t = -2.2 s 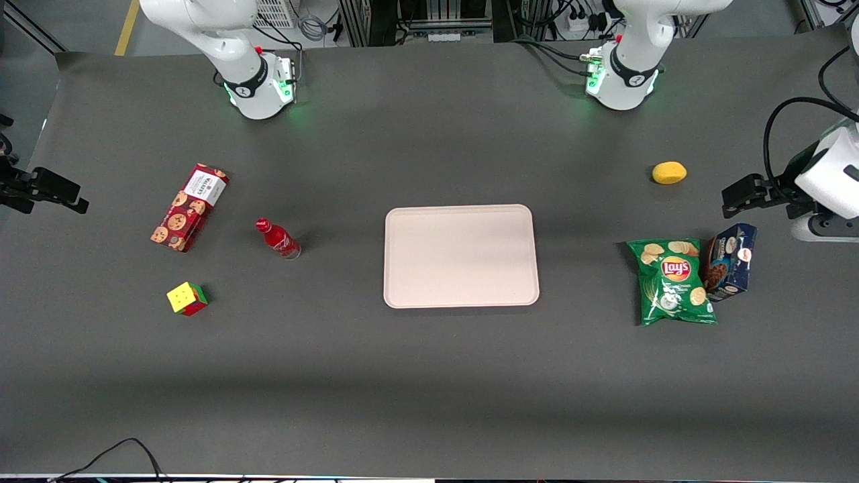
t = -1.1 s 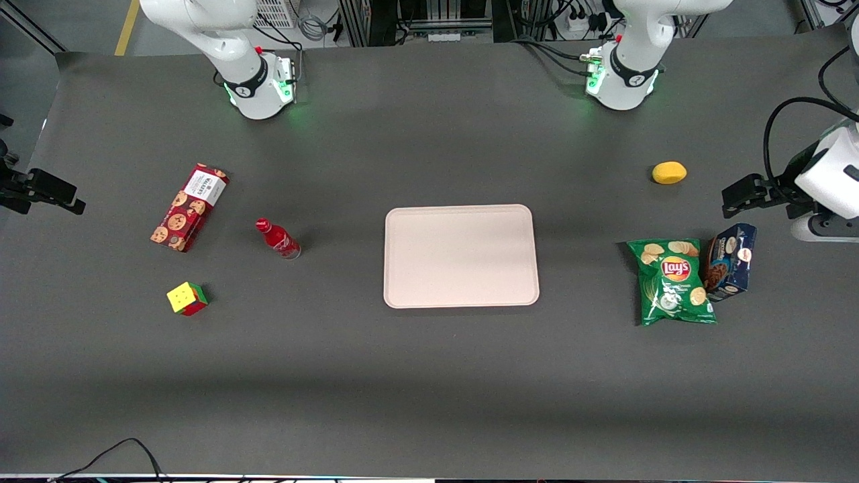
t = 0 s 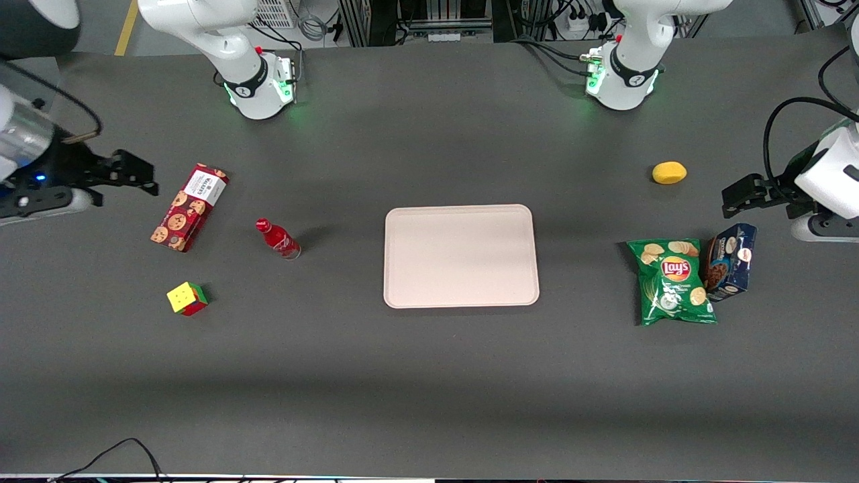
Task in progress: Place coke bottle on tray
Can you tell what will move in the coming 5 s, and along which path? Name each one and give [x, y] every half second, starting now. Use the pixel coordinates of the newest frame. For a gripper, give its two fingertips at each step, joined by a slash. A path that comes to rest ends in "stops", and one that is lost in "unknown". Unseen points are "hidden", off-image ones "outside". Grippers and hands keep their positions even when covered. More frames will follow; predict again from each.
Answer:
red coke bottle: [278, 239] [278, 239] [278, 239] [278, 239] [278, 239] [278, 239] [278, 239] [280, 240] [276, 236] [237, 199] [308, 177]
gripper: [108, 201]/[159, 191] [156, 201]/[205, 190] [219, 224]/[262, 213] [237, 230]/[276, 220] [246, 238]/[284, 228] [250, 238]/[287, 228] [252, 236]/[286, 228] [264, 236]/[277, 233] [258, 231]/[272, 228] [207, 191]/[224, 186] [263, 169]/[280, 165]

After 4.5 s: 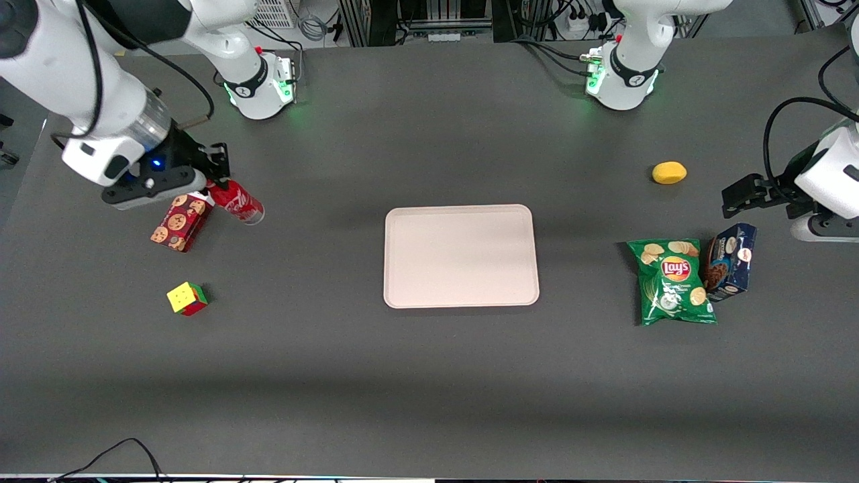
red coke bottle: [235, 200] [306, 178] [359, 190] [400, 231] [408, 244] stops
gripper: [209, 192]/[226, 187] [258, 171]/[276, 167] [369, 165]/[386, 164] [390, 223]/[405, 222] [399, 240]/[413, 239] [398, 243]/[412, 242] [389, 243]/[420, 242] [385, 243]/[424, 241] [367, 230]/[410, 224] [201, 172]/[260, 161] [78, 183]/[136, 184]

